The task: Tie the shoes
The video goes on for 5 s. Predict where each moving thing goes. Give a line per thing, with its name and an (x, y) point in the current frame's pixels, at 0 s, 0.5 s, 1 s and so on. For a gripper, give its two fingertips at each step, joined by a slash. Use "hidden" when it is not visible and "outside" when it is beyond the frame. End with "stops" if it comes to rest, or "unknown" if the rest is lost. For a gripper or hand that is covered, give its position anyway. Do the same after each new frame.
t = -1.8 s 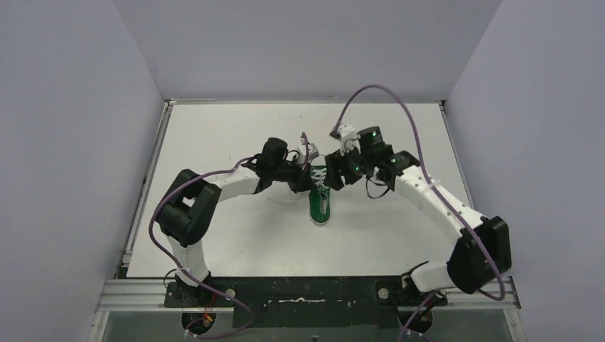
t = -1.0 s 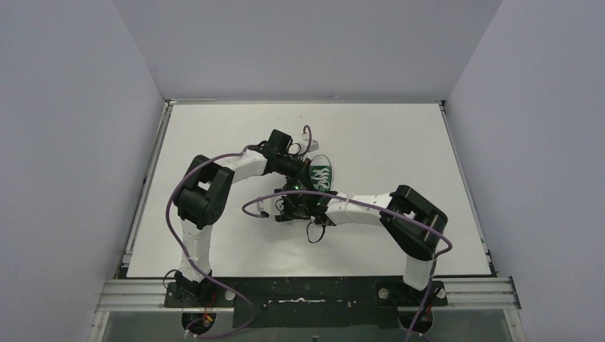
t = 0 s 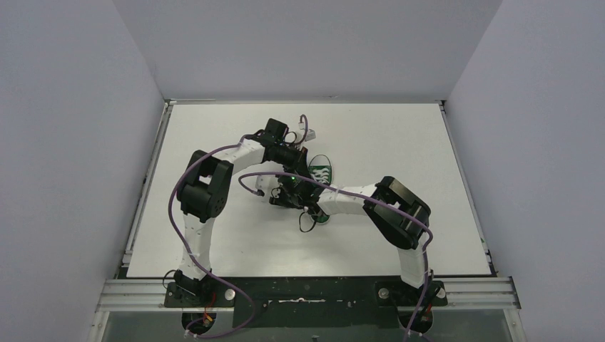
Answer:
robot's right gripper: (288, 194)/(291, 182) (284, 198)/(287, 185) (286, 197)/(289, 185) (285, 203)/(286, 192) (283, 198)/(283, 196) (282, 201)/(282, 199) (315, 188)/(316, 187) (365, 206)/(367, 207) (333, 202)/(345, 196) (325, 189)/(329, 187) (327, 194)/(329, 194)

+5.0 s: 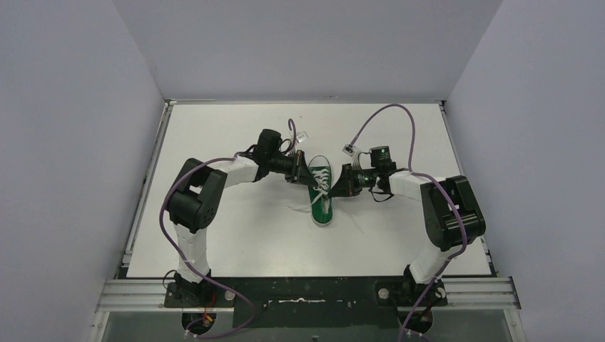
robot's left gripper: (318, 184)/(318, 184) (318, 197)/(318, 197) (320, 200)/(320, 200) (317, 205)/(317, 205) (313, 196)/(318, 198) (318, 191)/(326, 192) (324, 192)/(328, 192) (323, 192)/(328, 194) (323, 197)/(324, 197) stops
robot's right gripper: (328, 194)/(329, 194) (333, 191)/(334, 191) (334, 201)/(337, 201) (338, 201)/(339, 201) (333, 202)/(334, 202) (331, 200)/(331, 200) (329, 194)/(330, 194) (328, 194)/(329, 194) (327, 195)/(331, 195) (326, 181)/(330, 179) (324, 189)/(328, 187)

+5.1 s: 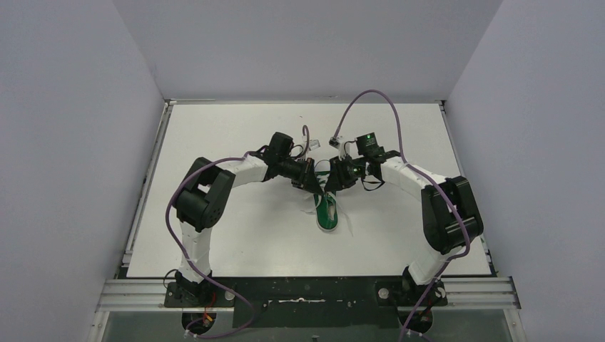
robot's right gripper: (325, 189)/(327, 188) (323, 185)/(326, 184) (323, 186)/(324, 186) (319, 183)/(320, 183) (329, 172)/(336, 175) (330, 177)/(333, 178) (326, 173)/(328, 175) (330, 174)/(332, 176) (325, 178)/(327, 179) stops

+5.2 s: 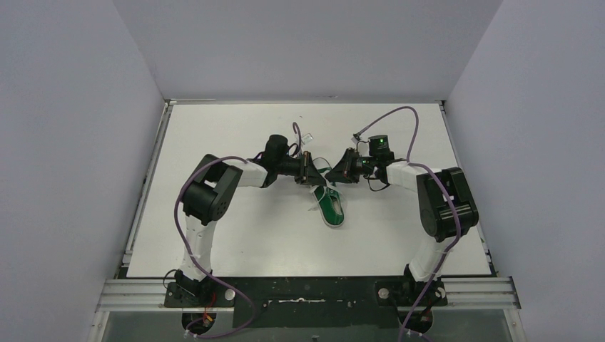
robot's right gripper: (325, 178)/(325, 178) (330, 174)/(331, 175) (328, 177)/(332, 178) (325, 177)/(328, 179) (322, 179)/(326, 181) (321, 180)/(325, 181) (329, 180)/(331, 180) (339, 183)/(341, 182) (339, 181)/(341, 180) (341, 176)/(343, 175) (342, 167)/(344, 167)

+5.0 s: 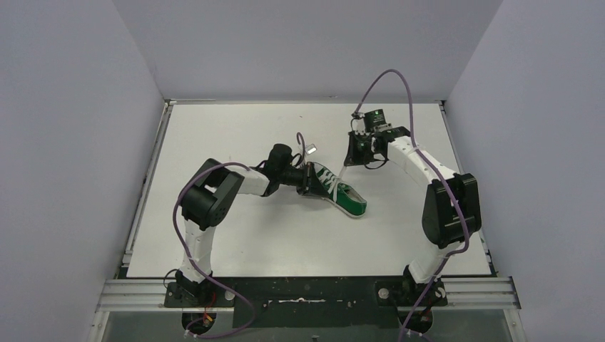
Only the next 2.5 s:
robot's left gripper: (329, 195)/(329, 195) (324, 210)/(325, 209) (323, 209)/(324, 209) (320, 209)/(321, 209) (292, 211)/(305, 212) (235, 146)/(262, 155)
robot's right gripper: (345, 164)/(347, 164) (342, 166)/(343, 167) (345, 168)/(346, 169) (347, 171)/(348, 172) (355, 171)/(375, 180) (395, 147)/(428, 149)

